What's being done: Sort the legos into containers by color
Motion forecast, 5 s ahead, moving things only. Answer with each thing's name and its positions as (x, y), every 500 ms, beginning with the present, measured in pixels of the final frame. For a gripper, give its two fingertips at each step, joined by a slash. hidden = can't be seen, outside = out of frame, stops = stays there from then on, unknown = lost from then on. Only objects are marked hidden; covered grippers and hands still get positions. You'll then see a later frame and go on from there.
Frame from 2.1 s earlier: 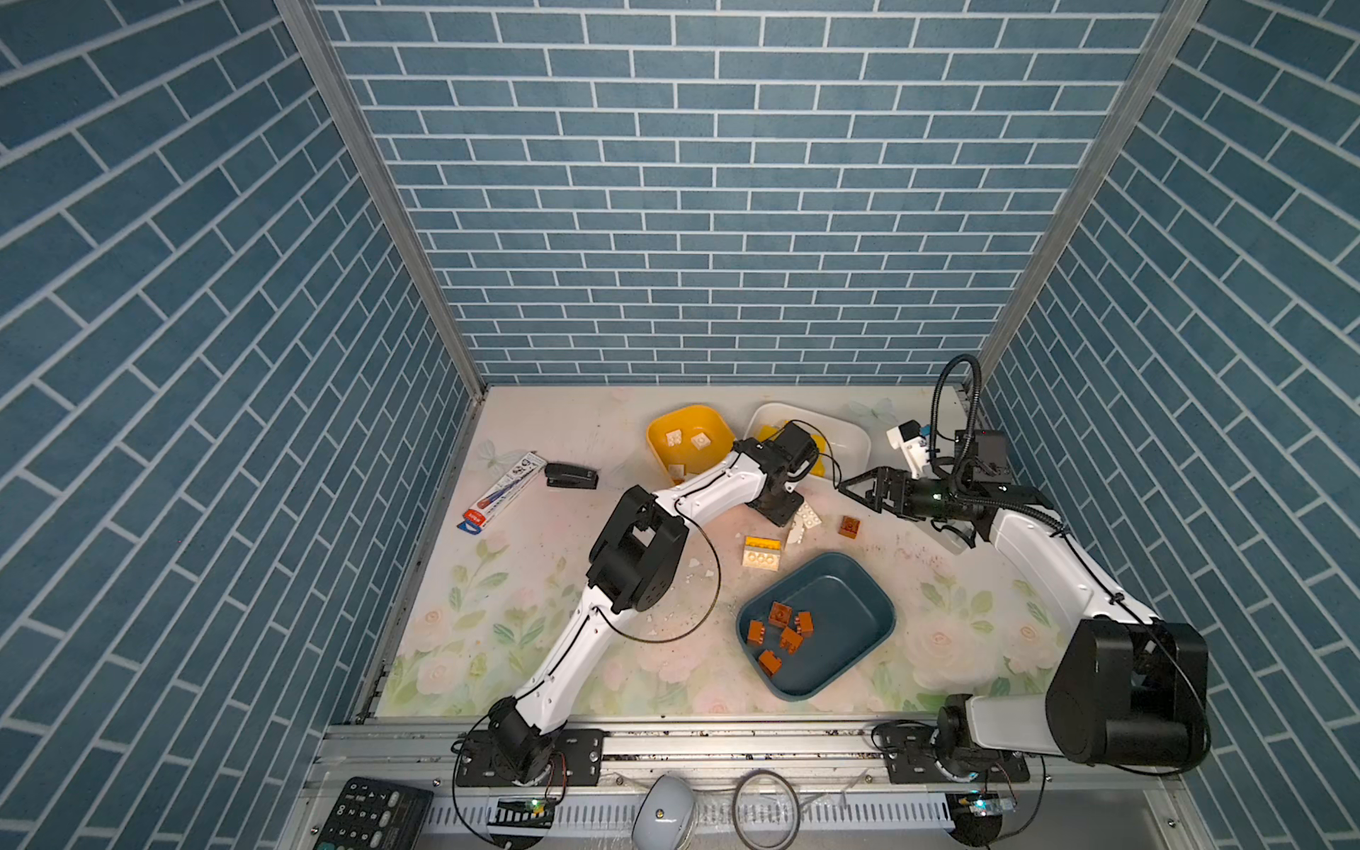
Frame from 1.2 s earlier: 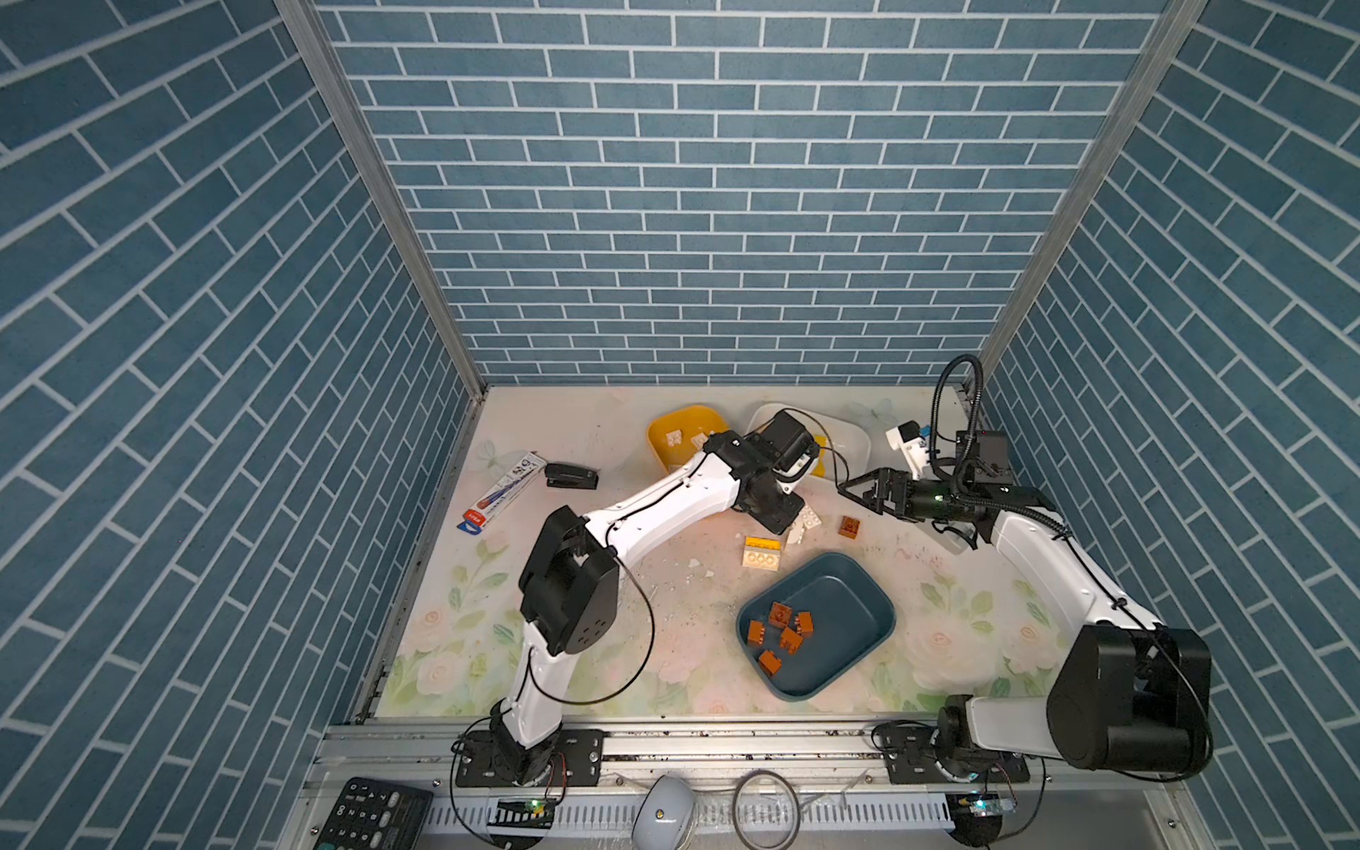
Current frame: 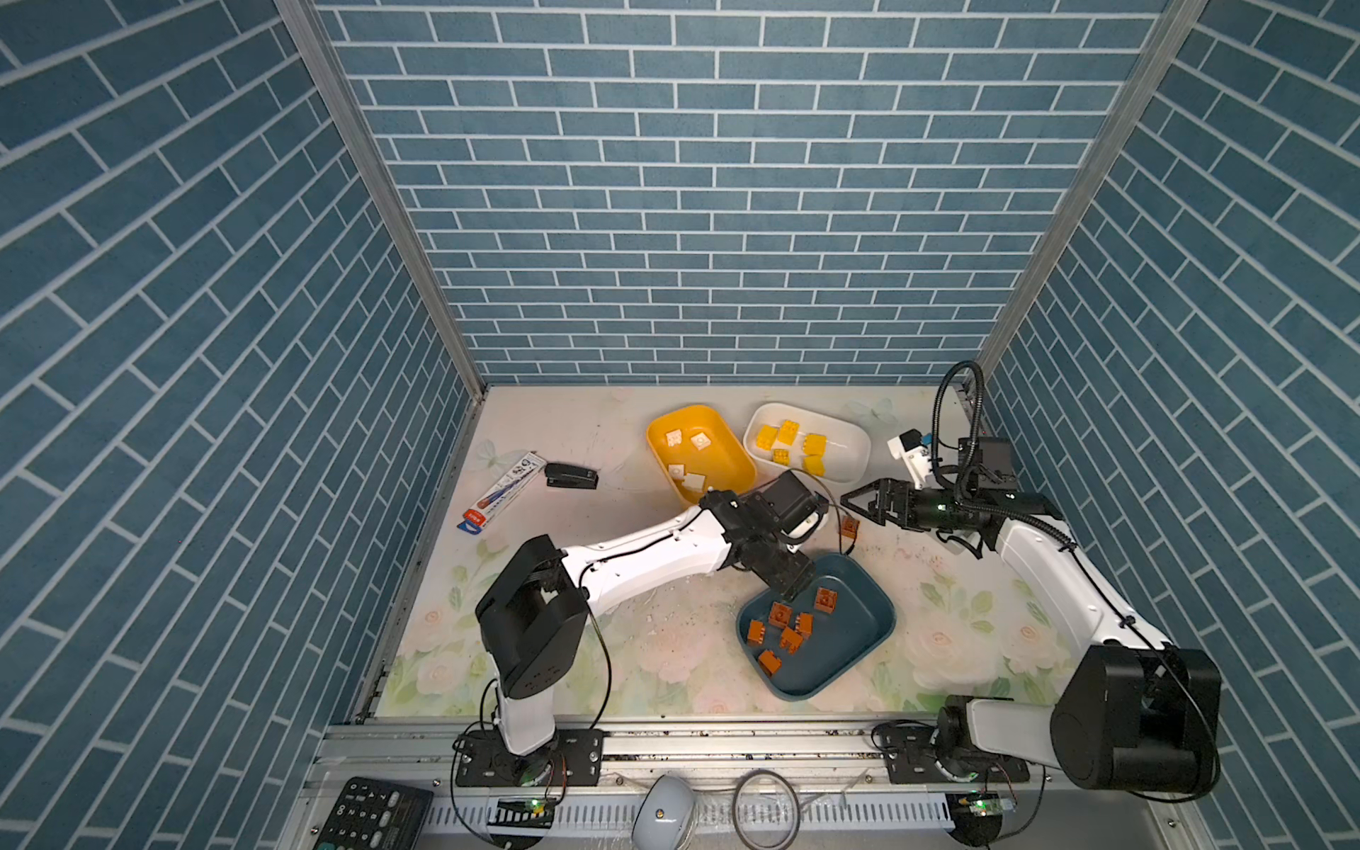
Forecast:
robot's left gripper: (777, 561)/(807, 586) (750, 519)/(770, 542) (756, 533)/(768, 559) (758, 542)/(766, 564) (756, 549)/(762, 569) (751, 547)/(755, 563) (732, 552)/(737, 569) (755, 532)/(764, 555) (751, 545)/(759, 564) (748, 553)/(754, 570) (751, 559)/(757, 572)

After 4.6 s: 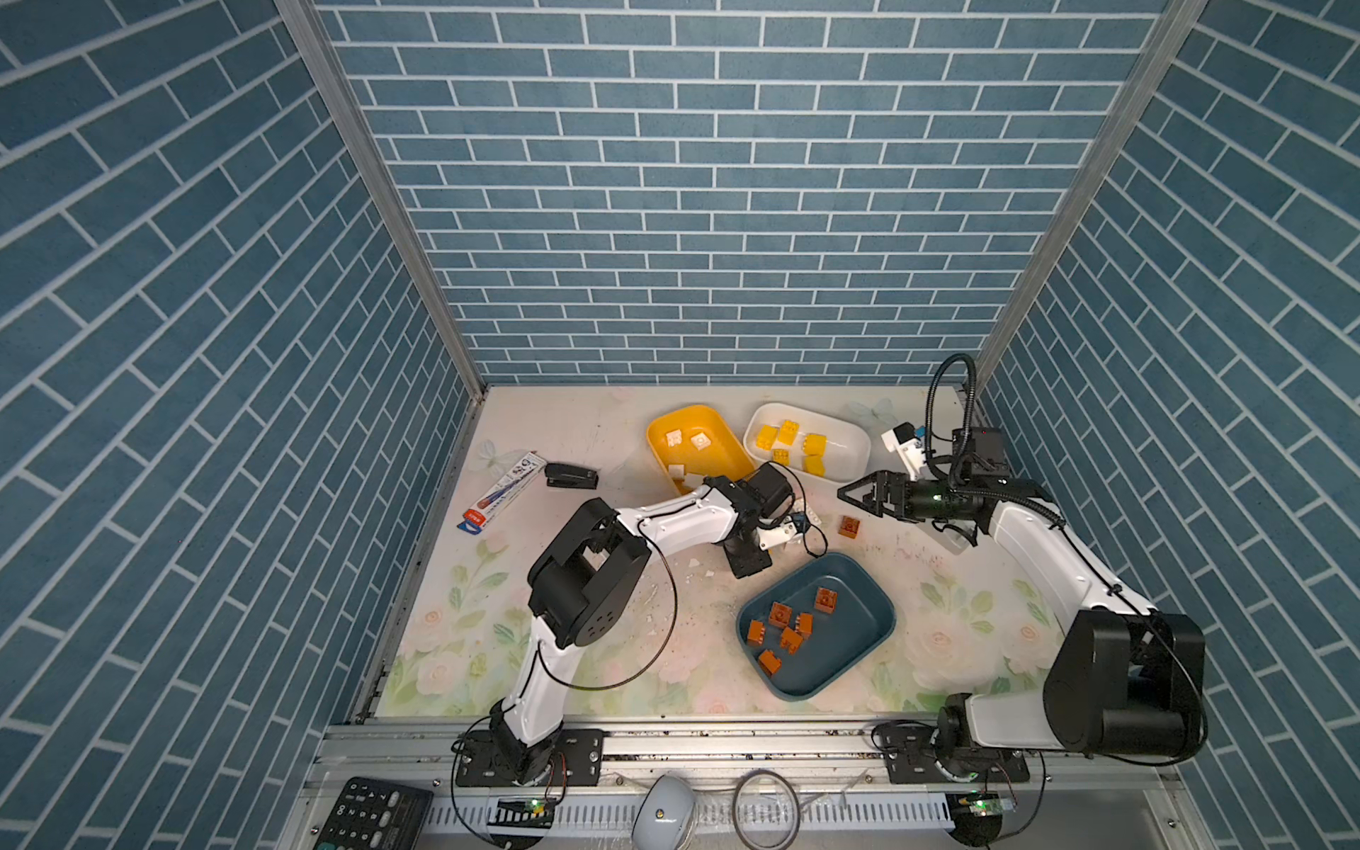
robot's left gripper: (748, 554)/(755, 571) (751, 558)/(756, 571) (743, 548)/(749, 561) (709, 546)/(715, 559) (707, 546)/(718, 567) (703, 532)/(721, 561) (703, 552)/(712, 569) (717, 513)/(726, 526) (695, 446)/(708, 454) (686, 436)/(702, 444) (686, 456)/(717, 472)

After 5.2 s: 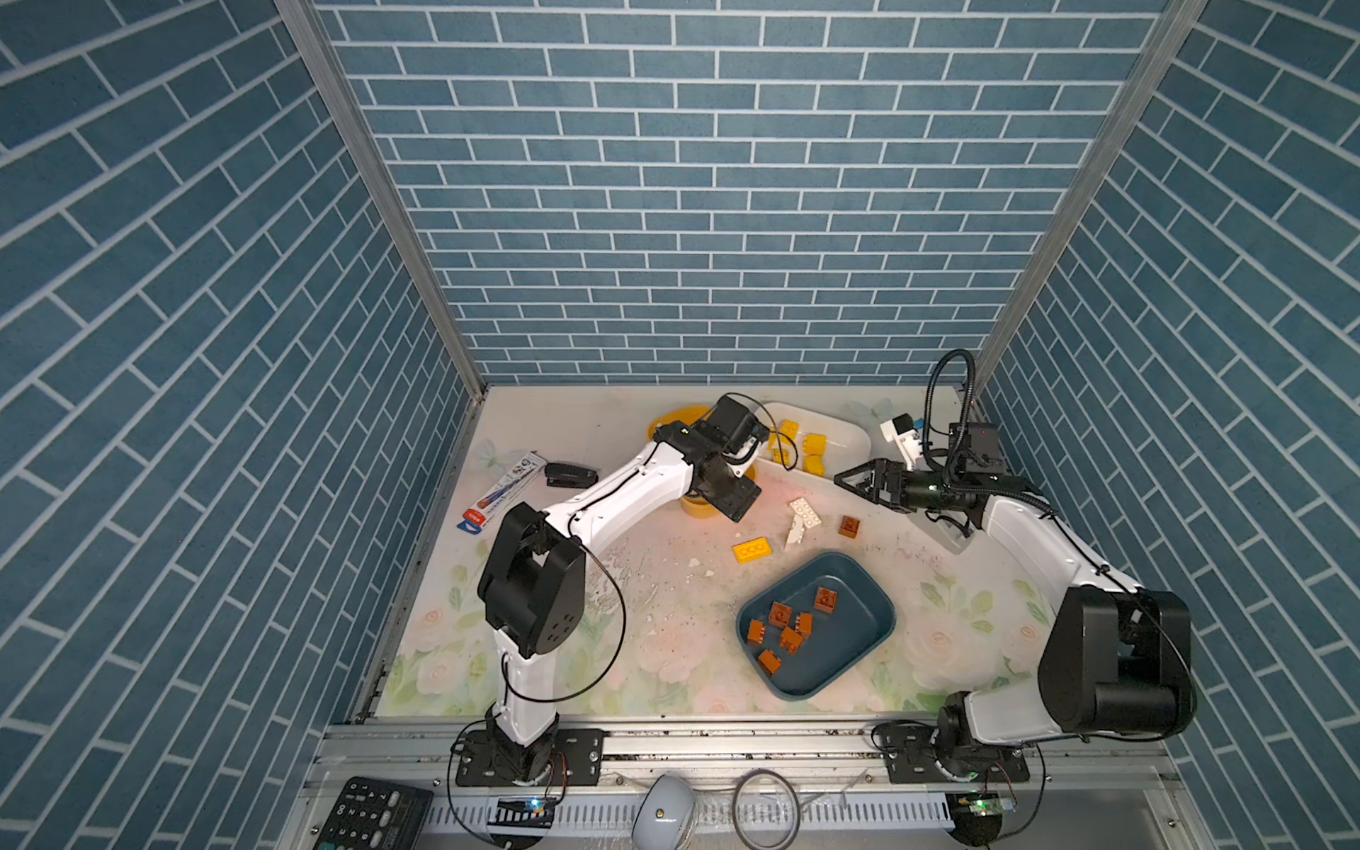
yellow lego brick: (752, 550) hidden hidden hidden hidden hidden (782, 442) stops
white lego brick: (797, 531) (797, 531) (797, 531) (797, 531) (797, 531) (797, 531) (797, 531) (797, 531) (797, 531) (800, 519) (799, 457)
robot's left gripper: (717, 485)/(746, 506) (737, 527)/(760, 556) (746, 542)/(754, 553) (768, 471)/(778, 482) (781, 432)/(793, 439) (767, 423)/(802, 443) (740, 438)/(781, 458) (709, 483)/(749, 493) stops
robot's right gripper: (836, 479)/(856, 488) (839, 488)/(860, 497) (841, 490)/(864, 499) (843, 488)/(868, 497) (846, 480)/(872, 488) (841, 489)/(869, 499) (804, 512)/(836, 515) (782, 523)/(811, 526) (784, 532)/(803, 533) (792, 527)/(805, 527) (801, 447)/(812, 449)

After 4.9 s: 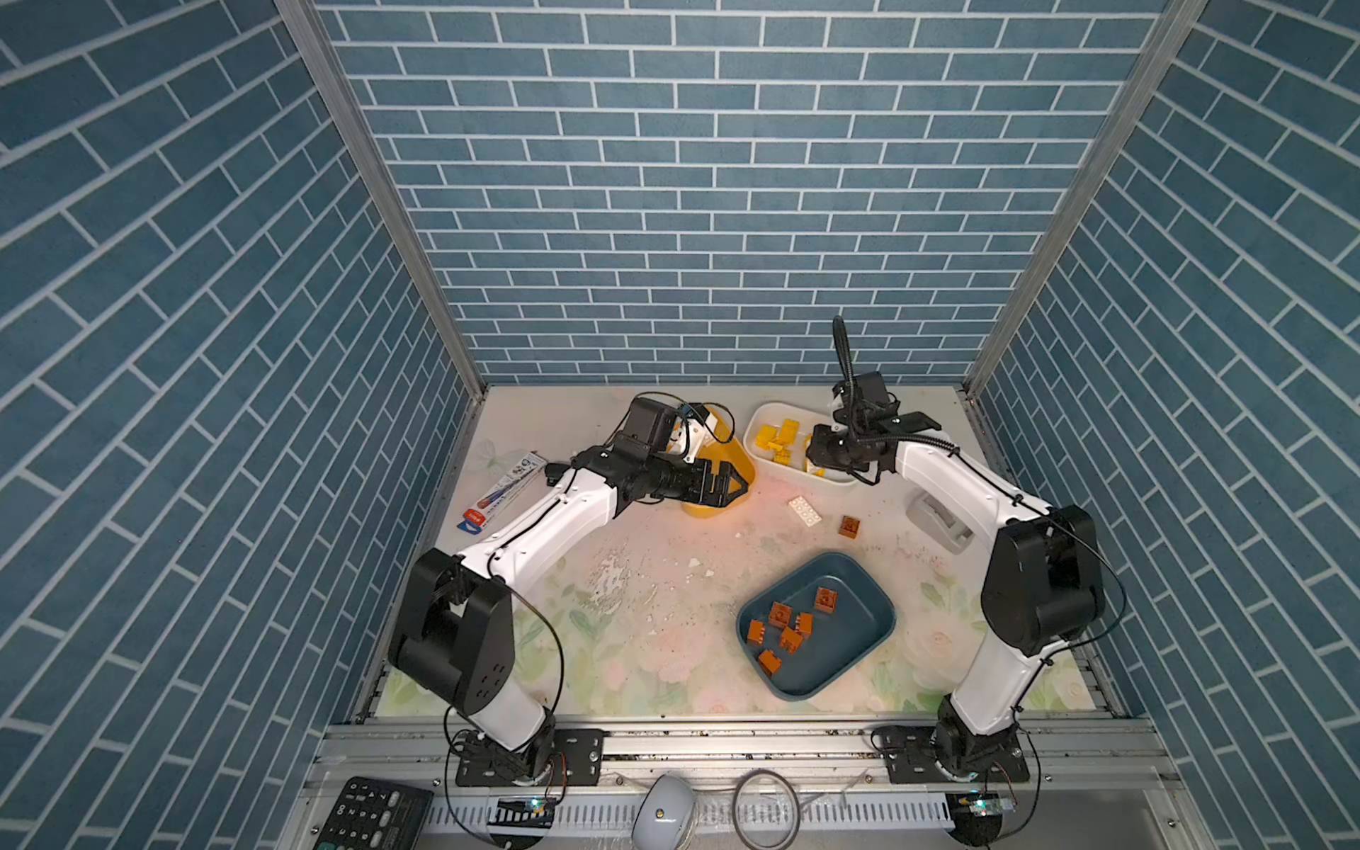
white lego brick: (812, 461) (748, 440) (712, 453) (712, 457) (712, 457) (712, 457) (712, 457) hidden (727, 482) stops
white lego brick: (805, 512) (805, 512) (805, 512) (805, 512) hidden hidden (744, 458) (717, 453) (720, 464) stops
robot's left gripper: (705, 481)/(746, 487) (686, 480)/(728, 485) (677, 487)/(719, 490) (678, 488)/(720, 492) (680, 491)/(721, 494) (678, 494)/(720, 498) (672, 492)/(714, 495) stops
robot's right gripper: (806, 454)/(817, 456) (741, 439)/(750, 440) (700, 446)/(717, 447) (772, 471)/(796, 468) (797, 515)/(820, 507) (797, 517)/(809, 511) (740, 467)/(753, 463) (709, 472)/(725, 466) (762, 480)/(788, 471) (811, 523)/(842, 515) (829, 525)/(860, 527)

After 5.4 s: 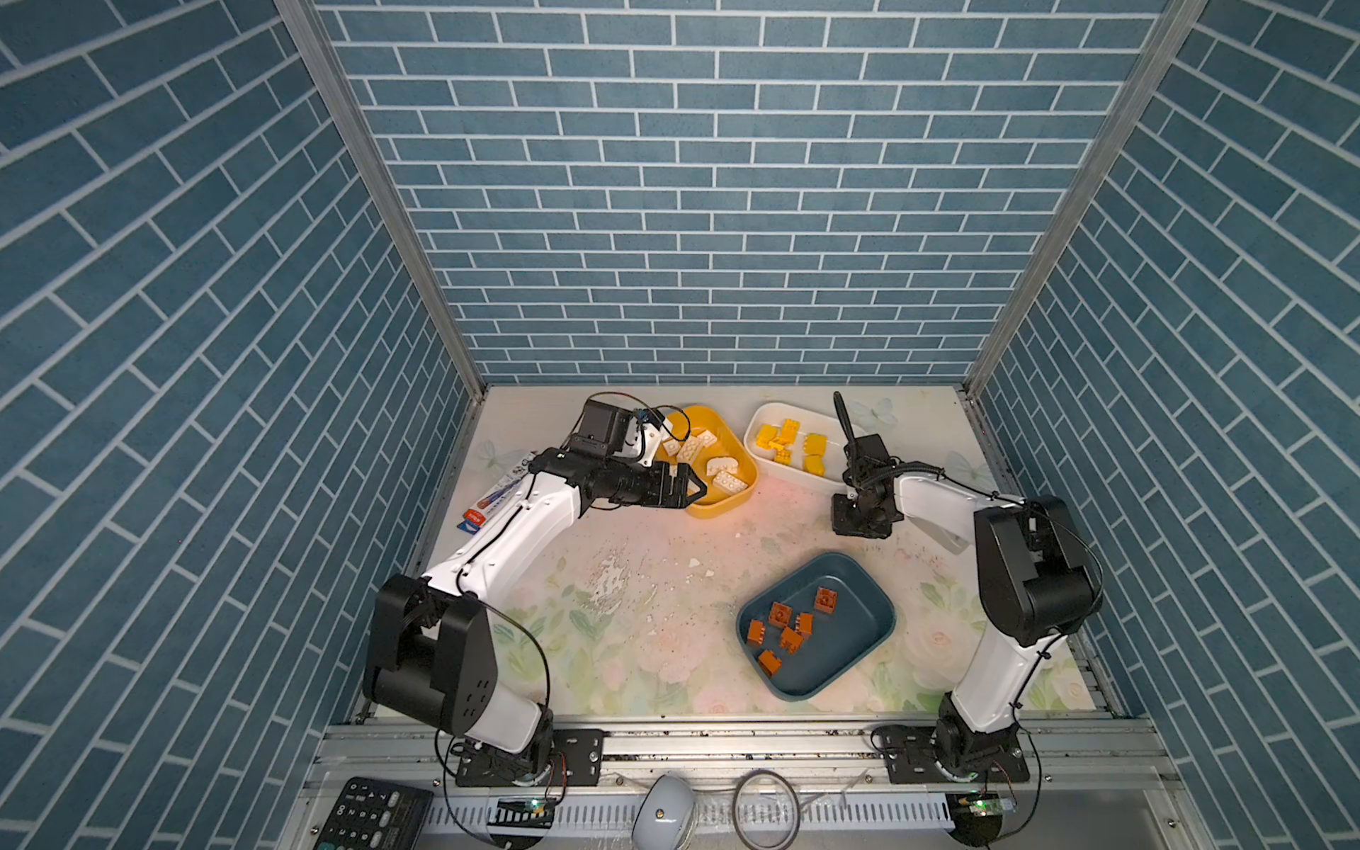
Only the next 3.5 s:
brown square lego: hidden hidden (830, 603) (827, 634) (824, 661) stops
robot's left gripper: (664, 490)/(705, 490) (665, 486)/(706, 486) (611, 493)/(656, 487) (530, 509)/(583, 494) (526, 514)/(578, 508) (531, 515)/(583, 514) (535, 501)/(586, 503) (537, 493)/(589, 497)
robot's right gripper: (836, 528)/(852, 530) (827, 518)/(844, 516) (819, 597)/(849, 594) (863, 503)/(910, 517) (898, 505)/(951, 510) (896, 514)/(947, 518) (899, 502)/(951, 506) (900, 502)/(952, 506)

